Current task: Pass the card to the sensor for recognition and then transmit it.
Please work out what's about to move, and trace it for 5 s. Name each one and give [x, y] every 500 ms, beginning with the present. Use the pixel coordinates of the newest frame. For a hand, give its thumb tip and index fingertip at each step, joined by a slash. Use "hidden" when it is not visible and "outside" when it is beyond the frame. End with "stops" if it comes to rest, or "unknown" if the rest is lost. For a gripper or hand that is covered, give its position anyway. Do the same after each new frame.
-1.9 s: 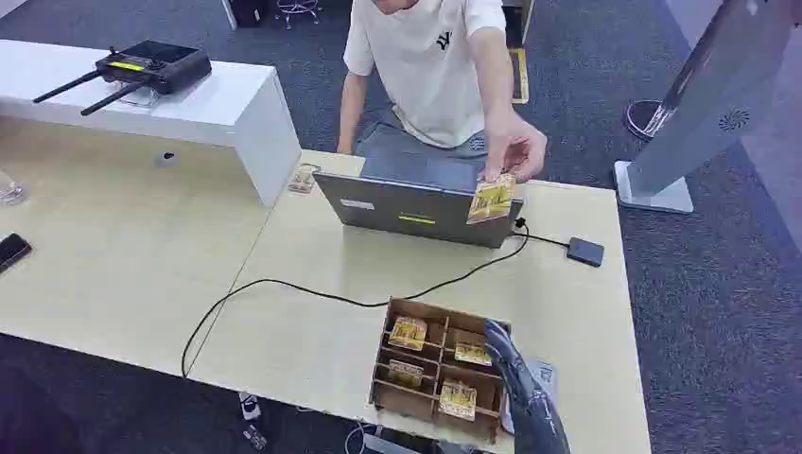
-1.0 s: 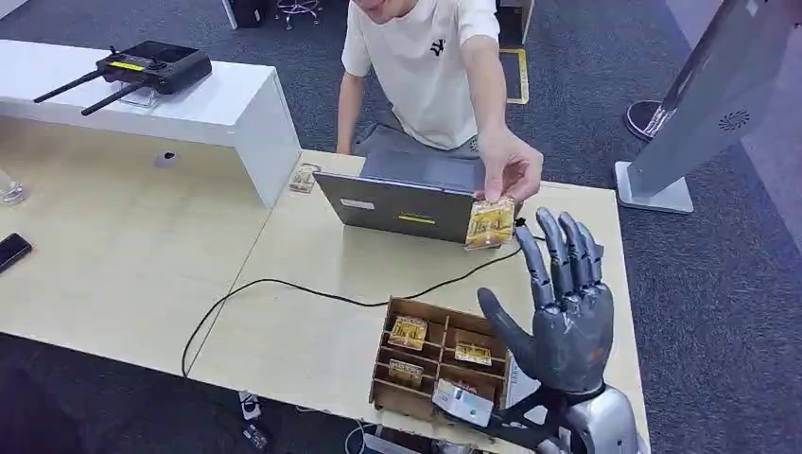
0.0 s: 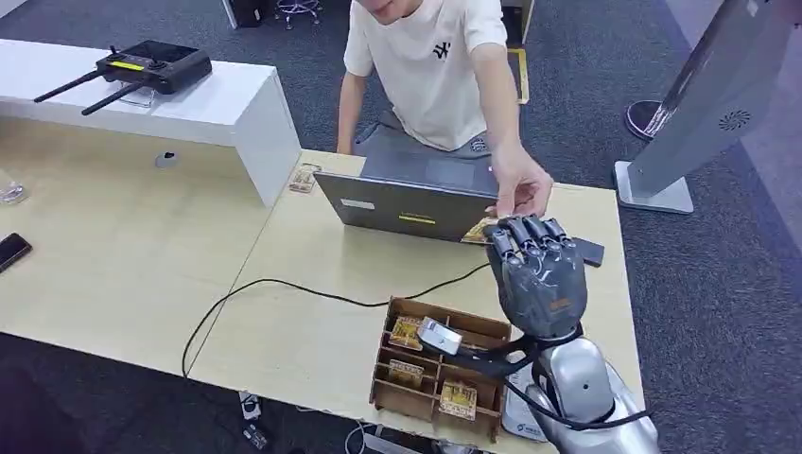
yellow printed card: [490, 229] [483, 229] [479, 211] [519, 224] [578, 276] [637, 328] [645, 359] [617, 375] [581, 377] [556, 379] [556, 381]
robot hand: [494, 241]/[489, 228] [485, 236]/[479, 226] [479, 217]/[477, 205] [534, 230]/[538, 216] [597, 284]/[600, 270] [660, 338]/[662, 325] [668, 369]/[672, 355] [635, 382]/[644, 367] [599, 383]/[606, 367] [573, 382]/[579, 367] [570, 382]/[576, 369]
human hand on the right: [504, 214]/[516, 213] [480, 149]/[495, 154] [434, 146]/[429, 155] [442, 161]/[447, 168] outside outside outside outside outside outside outside

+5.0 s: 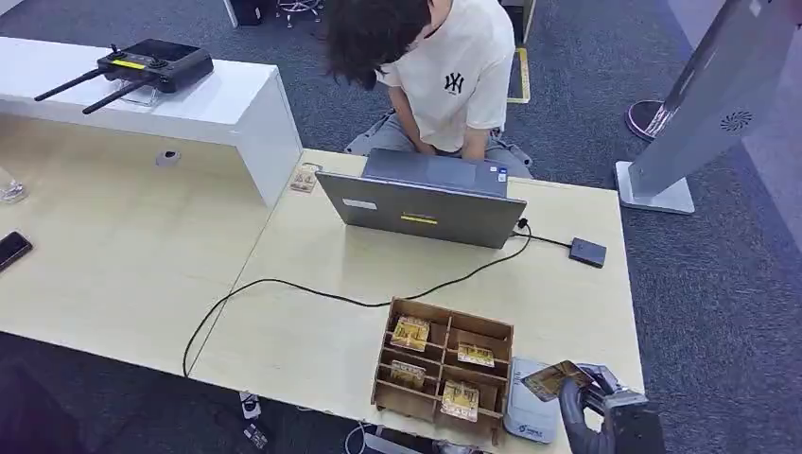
yellow printed card: [556, 381] [553, 382] [546, 382] [540, 382] [538, 380] [537, 378] [538, 377] [540, 380] [539, 383] [536, 386] hidden
robot hand: [570, 382]/[576, 369] [563, 382]/[566, 367] [555, 382]/[558, 367] [547, 381]/[550, 367] [545, 380]/[549, 365] [545, 377]/[549, 363] [547, 377]/[551, 362] [549, 378]/[553, 363] [543, 382]/[547, 368] [538, 384]/[540, 372] [533, 383]/[536, 370]
human hand on the left: [436, 153]/[431, 159] [436, 153]/[431, 159] [437, 153]/[432, 159] [437, 153]/[432, 159] [437, 153]/[432, 159] [435, 153]/[430, 159] [398, 151]/[390, 156] [329, 148]/[313, 150] [343, 150]/[331, 153] [357, 149]/[346, 154] [346, 148]/[332, 153]

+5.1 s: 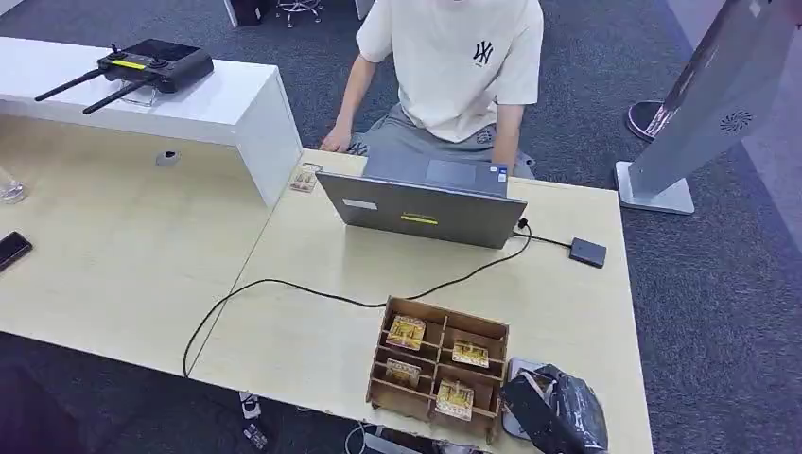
yellow printed card: hidden [540, 386] [545, 386] [550, 386] [548, 385] [545, 384] [548, 379] [551, 374] [538, 345] [515, 300] [491, 255]
robot hand: [533, 382]/[535, 370] [541, 381]/[544, 369] [548, 382]/[550, 370] [555, 382]/[556, 371] [551, 381]/[553, 370] [549, 380]/[550, 369] [552, 375]/[554, 364] [555, 371]/[557, 359] [545, 342]/[547, 330] [526, 298]/[527, 284] [508, 253]/[508, 238]
human hand on the right: outside [509, 172]/[515, 179] [503, 164]/[511, 178] [506, 169]/[515, 179] [506, 169]/[515, 179] [506, 169]/[515, 179] [507, 169]/[516, 179] [507, 169]/[516, 179] [496, 165]/[505, 174] [476, 158]/[487, 165] [456, 151]/[469, 155]

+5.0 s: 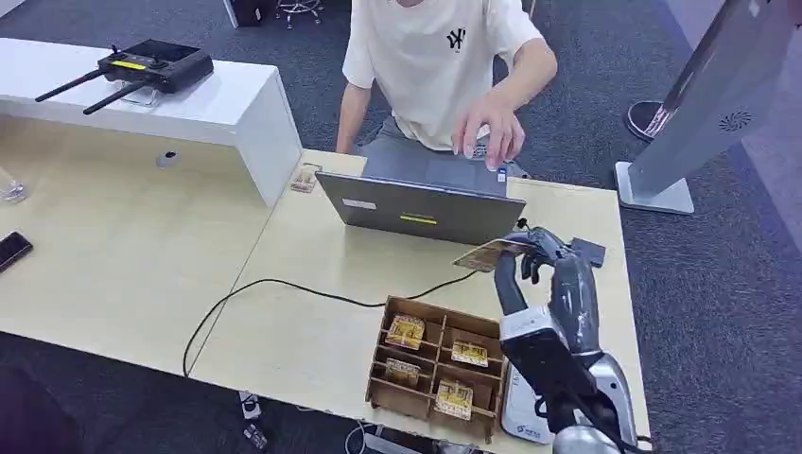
yellow printed card: [491, 255] [444, 179] [454, 164] [457, 92] hidden [565, 226] stops
robot hand: [508, 253]/[508, 238] [452, 179]/[464, 155] [456, 174]/[457, 147] [454, 191]/[476, 135] [459, 269]/[535, 193] [479, 339]/[488, 315] [463, 363]/[452, 355] [455, 370]/[450, 359] [455, 372]/[456, 362] [459, 371]/[461, 358] [460, 370]/[463, 347]
human hand on the right: [456, 151]/[469, 155] [441, 158]/[421, 159] [439, 158]/[446, 137] [467, 105]/[464, 103] [530, 195]/[546, 193] [553, 213]/[567, 213] stops

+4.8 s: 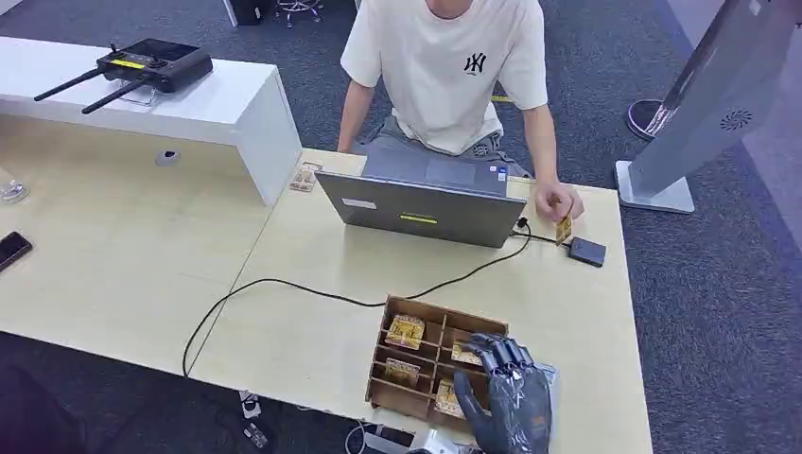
robot hand: [459, 374]/[464, 346] [461, 364]/[461, 347] [464, 361]/[465, 346] [466, 362]/[467, 346] [469, 362]/[470, 346] [463, 363]/[465, 348] [462, 366]/[465, 352] [469, 368]/[469, 350] [478, 365]/[477, 349] [487, 361]/[484, 351] [496, 356]/[494, 345]

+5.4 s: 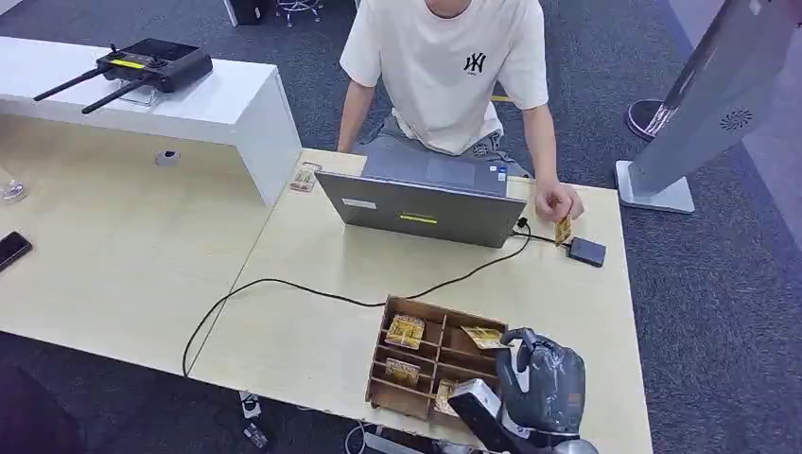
yellow printed card: [486, 337] [499, 324] [511, 315] [511, 312] [505, 291] [485, 231] [467, 189] [469, 165] [511, 181] [560, 212] [564, 208]
robot hand: [504, 351]/[503, 339] [519, 341]/[519, 330] [533, 335]/[534, 324] [532, 333]/[534, 321] [528, 312]/[529, 300] [510, 249]/[510, 236] [491, 202]/[488, 190] [476, 200]/[482, 173] [455, 236]/[486, 184] [440, 281]/[489, 217] [471, 314]/[484, 285]
human hand on the right: [554, 214]/[566, 214] [560, 209]/[574, 209] [567, 204]/[581, 206] [569, 208]/[581, 215] [555, 208]/[571, 214] [514, 163]/[528, 172] [473, 162]/[486, 142] [471, 153]/[474, 146] [513, 166]/[515, 175] [556, 200]/[568, 201] [559, 199]/[569, 202]

